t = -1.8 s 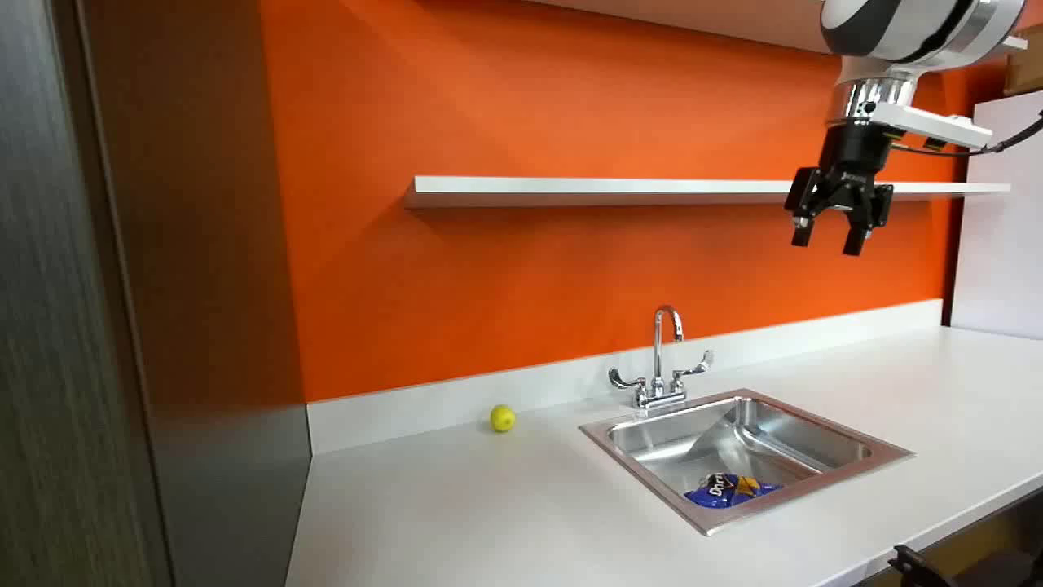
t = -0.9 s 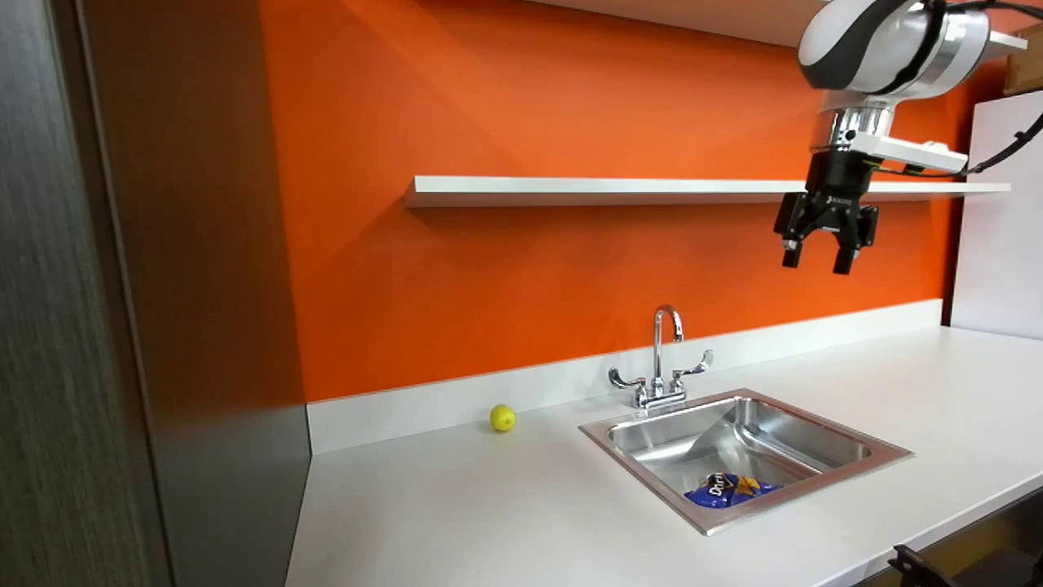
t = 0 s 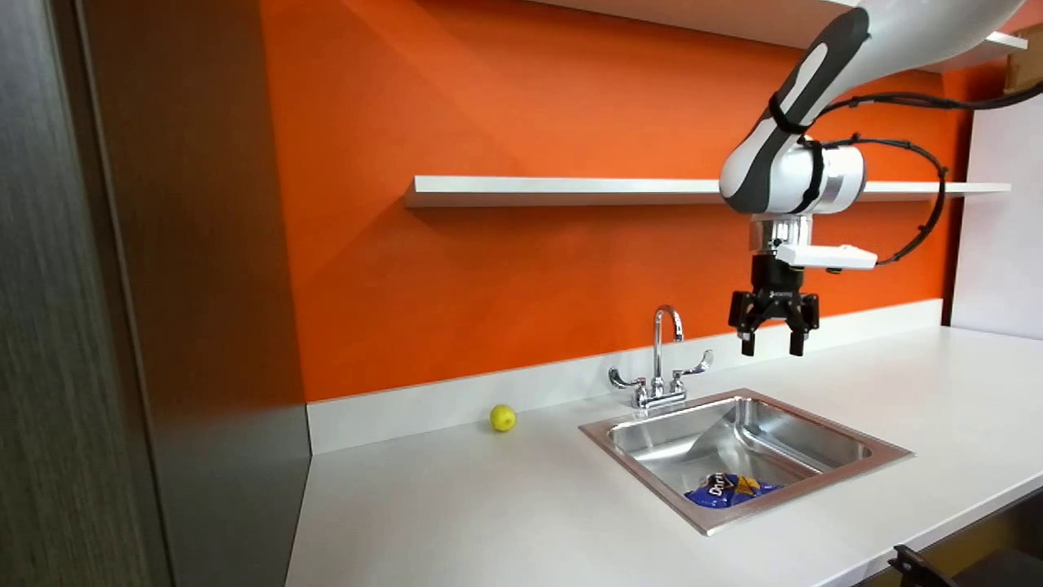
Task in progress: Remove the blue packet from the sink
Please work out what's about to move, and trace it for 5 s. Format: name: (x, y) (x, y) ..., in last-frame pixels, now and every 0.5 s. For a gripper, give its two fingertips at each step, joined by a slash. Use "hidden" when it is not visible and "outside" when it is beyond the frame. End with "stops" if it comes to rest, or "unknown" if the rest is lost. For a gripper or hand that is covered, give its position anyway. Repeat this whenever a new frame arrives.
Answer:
gripper: (794, 354)/(752, 355) (783, 387)/(743, 392) (774, 418)/(736, 425) (765, 440)/(728, 448) (766, 455)/(729, 464) (768, 465)/(731, 474) (766, 470)/(730, 480) (764, 473)/(729, 485) (763, 476)/(729, 488) (752, 486)/(738, 491) (742, 487)/(742, 487)

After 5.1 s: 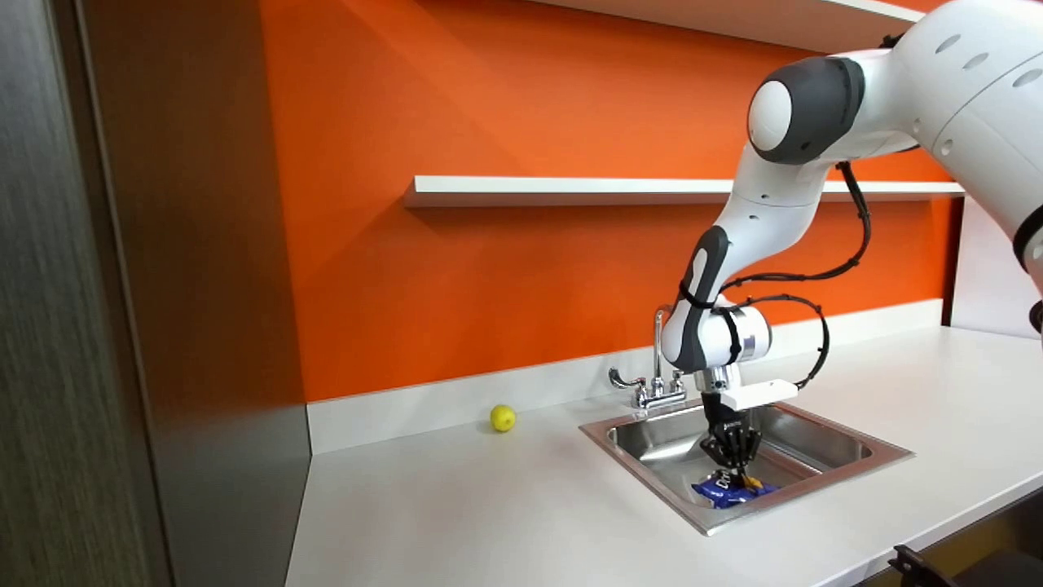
blue Doritos packet: (732, 489) (729, 477) (723, 457) (715, 433) (700, 413) (674, 410) (650, 426) (640, 447) (635, 457) (630, 462) (628, 470)
gripper: (742, 487)/(742, 487) (737, 475)/(737, 475) (728, 448)/(728, 448) (718, 424)/(717, 424) (707, 401)/(707, 401) (678, 395)/(678, 395) (654, 412)/(653, 412) (643, 434)/(643, 434) (638, 442)/(638, 442) (634, 446)/(634, 447) (634, 446)/(631, 450)

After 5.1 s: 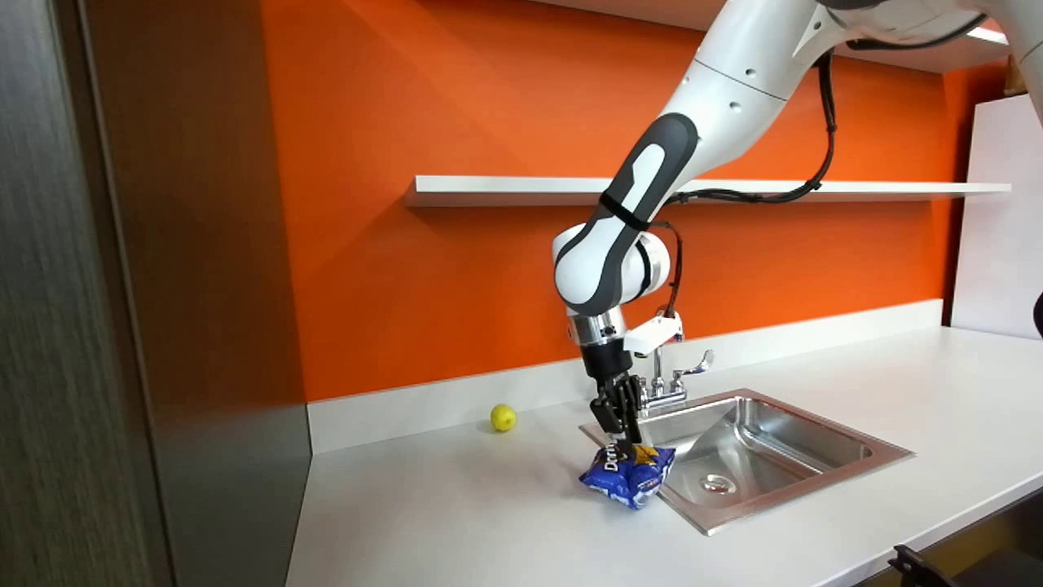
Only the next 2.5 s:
gripper: (634, 442)/(628, 451) (628, 413)/(611, 434) (628, 387)/(606, 407) (648, 359)/(616, 375) (676, 344)/(637, 355) (701, 341)/(657, 348)

